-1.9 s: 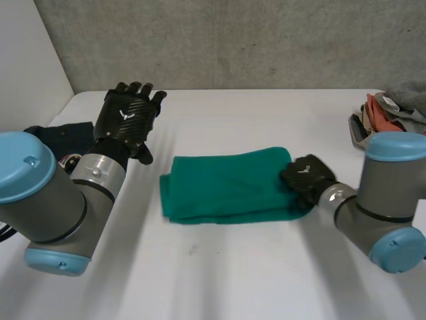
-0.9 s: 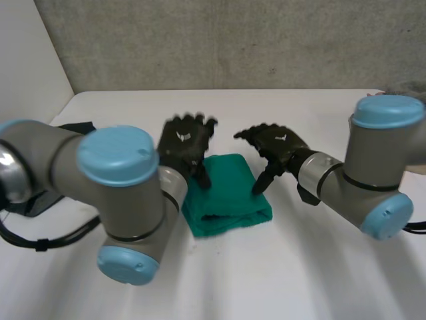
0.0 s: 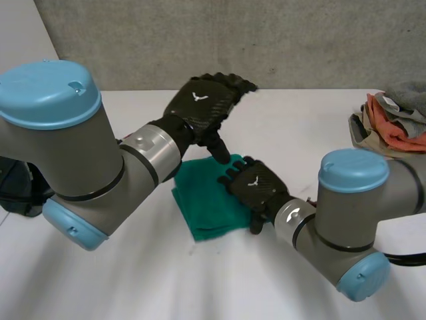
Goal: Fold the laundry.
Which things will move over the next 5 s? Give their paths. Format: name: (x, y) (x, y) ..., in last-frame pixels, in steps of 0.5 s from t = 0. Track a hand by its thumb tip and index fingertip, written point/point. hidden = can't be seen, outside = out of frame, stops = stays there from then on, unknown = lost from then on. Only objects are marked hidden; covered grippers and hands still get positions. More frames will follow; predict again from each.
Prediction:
teal green cloth: (218, 196) (215, 193) (301, 80) (382, 72) (413, 97) stops
dark navy shorts: (59, 167) (59, 167) (59, 167) (59, 167) (59, 167) (59, 167) (83, 169) (123, 172) (164, 175) (176, 178) (176, 175)
left robot hand: (225, 160)/(255, 87) (236, 163)/(270, 85) (218, 119)/(252, 32) (218, 112)/(252, 23) (232, 129)/(272, 40) (234, 72)/(268, 11) (230, 74)/(259, 27) (222, 116)/(246, 71) (215, 158)/(233, 116) (205, 148)/(218, 83) (138, 154)/(146, 120)
right robot hand: (255, 231)/(220, 180) (243, 216)/(216, 175) (329, 88)/(309, 57) outside outside outside outside outside (345, 177)/(320, 120) (333, 185)/(310, 130) (257, 189)/(241, 155)

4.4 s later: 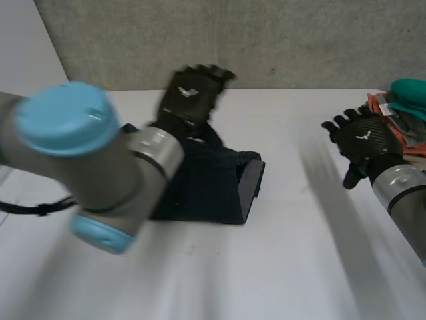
dark navy shorts: (176, 178) (176, 176) (176, 175) (173, 177) (171, 173) (170, 169) (177, 145) (200, 97) (218, 164) (222, 182) (223, 179)
left robot hand: (218, 147)/(232, 75) (152, 153)/(160, 113) (115, 151)/(120, 129) (122, 138)/(126, 113) (123, 134)/(127, 108) (123, 133)/(128, 108) (116, 111)/(120, 82) outside (144, 95)/(146, 35) (148, 176)/(158, 123) (153, 253)/(170, 207)
right robot hand: (348, 185)/(324, 125) (272, 188)/(255, 150) (238, 199)/(225, 167) (266, 222)/(256, 169) (245, 234)/(232, 182) (229, 215)/(214, 180) (251, 138)/(236, 111) outside (280, 105)/(274, 47) (300, 163)/(284, 118) (317, 218)/(291, 185)

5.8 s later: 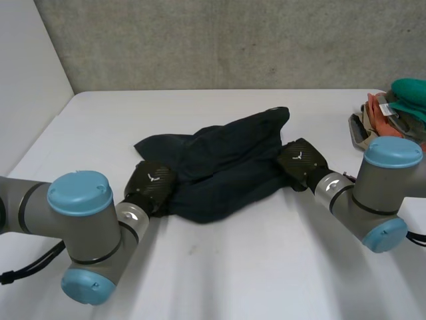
dark navy shorts: (220, 167) (235, 167) (238, 126) (225, 90) (238, 176) (253, 197) (253, 177) (254, 180) (258, 189) (262, 198) (263, 199)
left robot hand: (162, 211)/(174, 180) (159, 149)/(170, 121) (156, 100)/(166, 73) outside (162, 230)/(178, 194) (182, 202)/(195, 173) (193, 137)/(210, 95) (188, 138)/(209, 83) (183, 142)/(203, 82) (178, 147)/(197, 81) (207, 155)/(224, 89)
right robot hand: (295, 187)/(278, 160) (317, 139)/(300, 112) (334, 100)/(317, 73) outside (330, 216)/(306, 183) (355, 207)/(330, 178) (333, 157)/(316, 117) (302, 168)/(284, 122) (264, 199)/(242, 159) (226, 230)/(200, 195) (283, 187)/(250, 128)

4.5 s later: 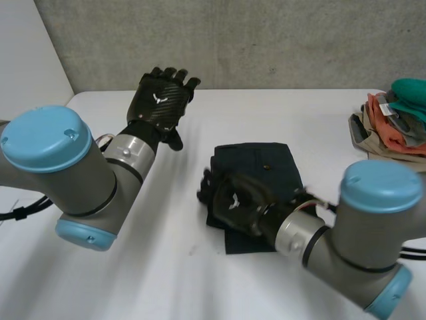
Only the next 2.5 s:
dark navy shorts: (262, 198) (263, 199) (266, 200) (266, 200) (258, 187) (346, 53)
left robot hand: (178, 147)/(197, 81) (207, 155)/(224, 89) (222, 209)/(238, 155) (268, 153)/(323, 71) (265, 171)/(317, 94) (249, 117)/(296, 24)
right robot hand: (226, 230)/(200, 195) (283, 187)/(250, 128) (310, 202)/(285, 155) (300, 251)/(268, 190) (288, 210)/(270, 179) (376, 63)/(356, 27)

